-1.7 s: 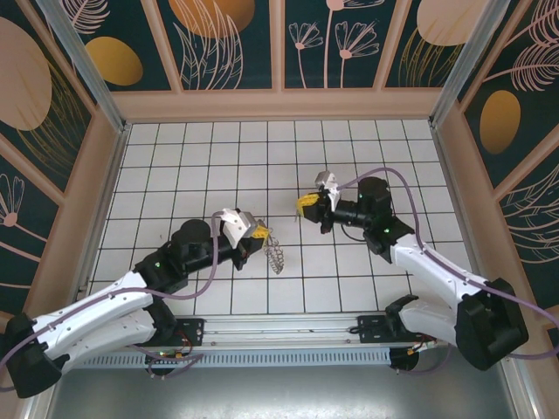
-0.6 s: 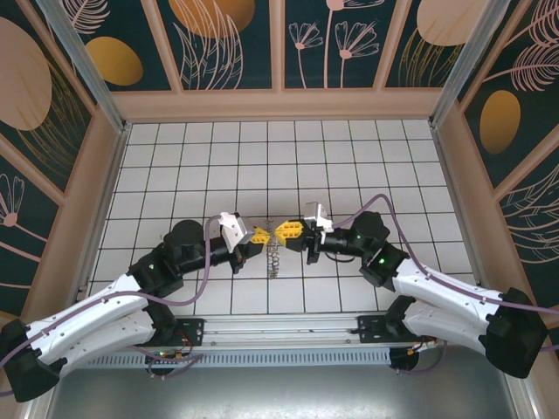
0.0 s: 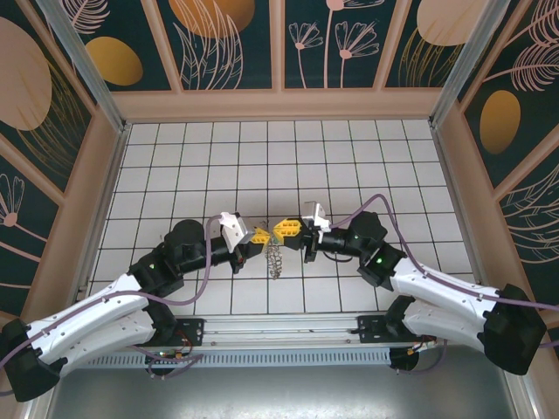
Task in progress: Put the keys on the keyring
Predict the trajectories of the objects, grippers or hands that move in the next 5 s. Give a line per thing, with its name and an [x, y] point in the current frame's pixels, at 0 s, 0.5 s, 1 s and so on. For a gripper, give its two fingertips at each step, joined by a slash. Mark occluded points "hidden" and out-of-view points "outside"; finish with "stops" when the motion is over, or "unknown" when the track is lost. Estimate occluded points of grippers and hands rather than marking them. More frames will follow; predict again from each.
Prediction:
key with green tag: [273, 239] [274, 239] [274, 238] [275, 237] [276, 236] [276, 242] [277, 249] stops
robot's right gripper: [275, 230]/[275, 230] [274, 231]/[274, 231] [275, 229]/[275, 229] [277, 227]/[277, 227] [277, 228]/[277, 225] [282, 236]/[285, 225] [280, 246]/[281, 233] [277, 245]/[277, 242] [275, 237]/[275, 237] [274, 236]/[274, 236] [272, 241]/[272, 238]

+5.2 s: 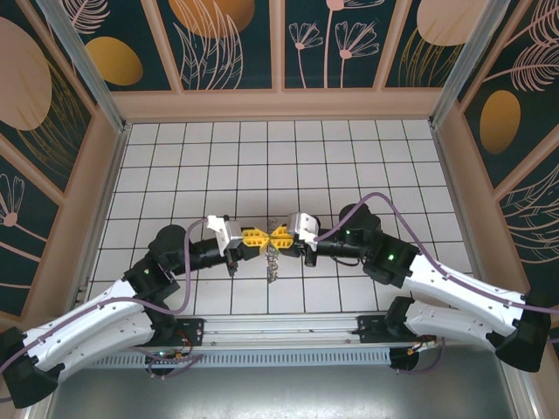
robot's left gripper: [270, 238]/[270, 238] [269, 239]/[269, 239] [272, 228]/[273, 232] [272, 234]/[272, 234] [274, 237]/[274, 237] [274, 237]/[274, 237] [275, 237]/[275, 237] [274, 240]/[274, 240] [275, 241]/[275, 241] [275, 239]/[275, 239] [270, 222]/[273, 232]
robot's right gripper: [271, 241]/[272, 237] [272, 239]/[272, 238] [275, 233]/[275, 233] [276, 235]/[276, 235] [279, 243]/[280, 236] [279, 238]/[279, 238] [280, 246]/[282, 234] [286, 248]/[289, 232] [277, 245]/[279, 234] [277, 241]/[277, 241] [280, 233]/[280, 233]

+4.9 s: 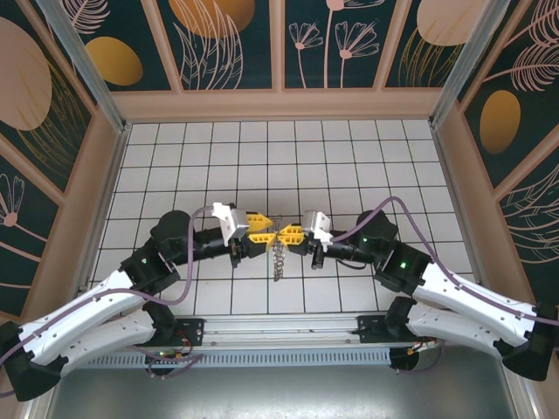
robot's left gripper: [272, 224]/[276, 234] [272, 226]/[275, 236] [275, 235]/[276, 237] [274, 241]/[274, 241] [274, 240]/[274, 240] [273, 231]/[276, 239] [276, 231]/[279, 240] [274, 236]/[276, 242] [273, 241]/[273, 241] stops

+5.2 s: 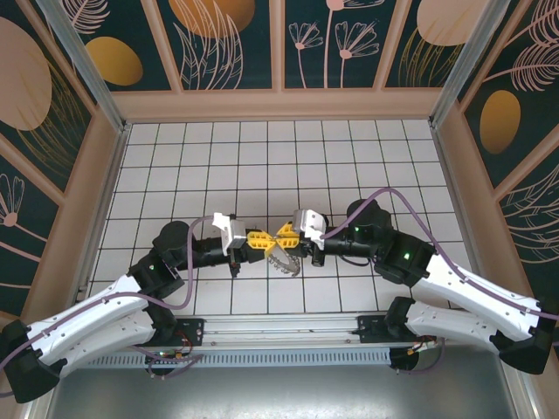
key with green tag: [278, 242] [278, 243] [278, 242] [279, 241] [279, 241] [279, 241] [279, 240] [279, 238] [279, 236] [279, 233] [280, 230]
robot's left gripper: [276, 242]/[276, 242] [275, 233]/[277, 239] [274, 238]/[274, 238] [275, 235]/[275, 235] [276, 237]/[276, 237] [276, 233]/[277, 236] [272, 236]/[272, 236] stops
robot's right gripper: [278, 240]/[278, 235] [279, 237]/[279, 237] [277, 238]/[277, 238] [278, 238]/[279, 232] [280, 238]/[280, 238] [279, 238]/[279, 238] [277, 240]/[277, 236] [277, 239]/[277, 238] [277, 240]/[277, 239] [282, 235]/[282, 235] [285, 230]/[285, 230]

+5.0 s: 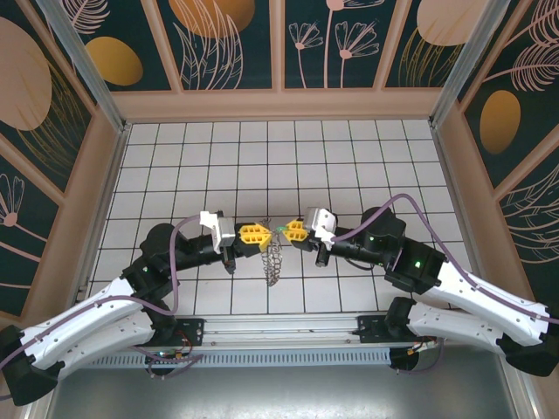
metal disc with keyrings: [272, 252] [286, 227] [277, 195] [253, 167] [271, 181] [275, 192] [278, 198] stops
key with green tag: [280, 230] [284, 203] [277, 178] [262, 155] [279, 190] [279, 212] [279, 224] stops
robot's left gripper: [271, 234]/[271, 234] [257, 210]/[268, 227] [231, 209]/[257, 230] [221, 209]/[250, 227] [220, 210]/[249, 226] [224, 211]/[253, 227] [221, 205]/[253, 215] [172, 191]/[204, 184] [140, 196]/[172, 184] stops
robot's right gripper: [285, 230]/[285, 230] [289, 207]/[289, 206] [283, 183]/[283, 183] [267, 158]/[267, 158] [282, 196]/[282, 196] [293, 225]/[297, 223] [312, 196]/[340, 186] [373, 189]/[402, 193] [371, 193]/[401, 195] [377, 189]/[406, 193] [377, 189]/[407, 193]

